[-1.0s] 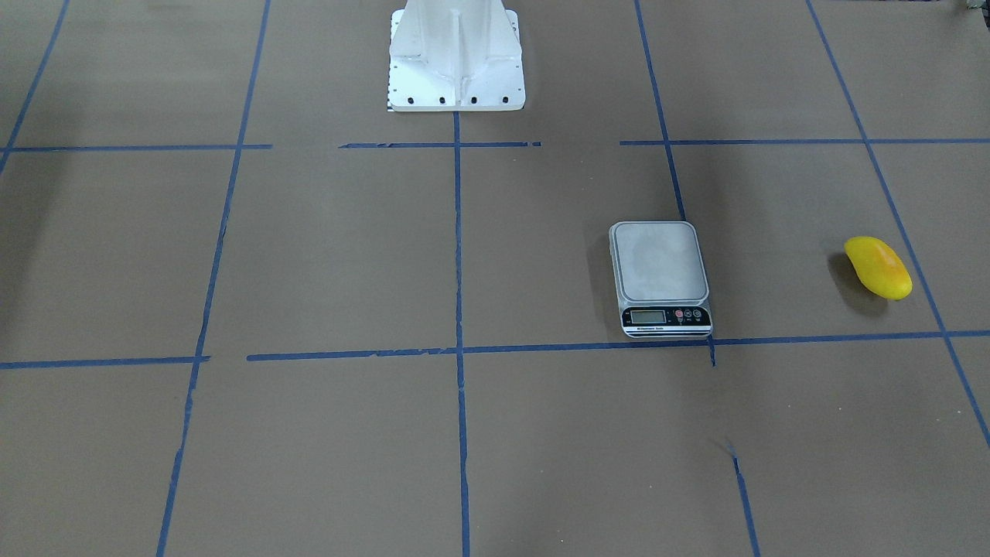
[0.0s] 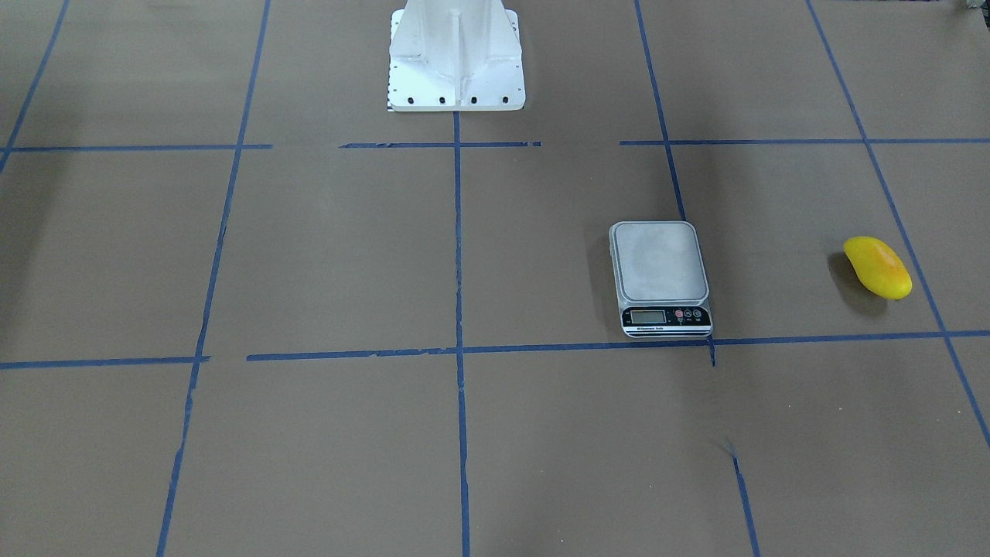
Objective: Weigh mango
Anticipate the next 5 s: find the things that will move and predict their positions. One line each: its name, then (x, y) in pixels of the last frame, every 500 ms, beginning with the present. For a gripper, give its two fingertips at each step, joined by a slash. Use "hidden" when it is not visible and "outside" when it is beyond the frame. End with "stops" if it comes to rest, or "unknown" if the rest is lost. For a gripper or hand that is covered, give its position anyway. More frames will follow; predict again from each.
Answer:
yellow mango: (879, 268) (879, 268) (879, 268) (874, 267) (864, 266) (855, 265) (806, 261) (699, 251) (685, 252) (672, 253) (661, 254)
black robot gripper: outside outside outside (896, 261)/(904, 245) (874, 266)/(881, 249) (853, 271)/(859, 253) (796, 269)/(802, 250) (687, 258)/(691, 238) (713, 259)/(717, 238) (740, 261)/(742, 238) (761, 261)/(763, 238)

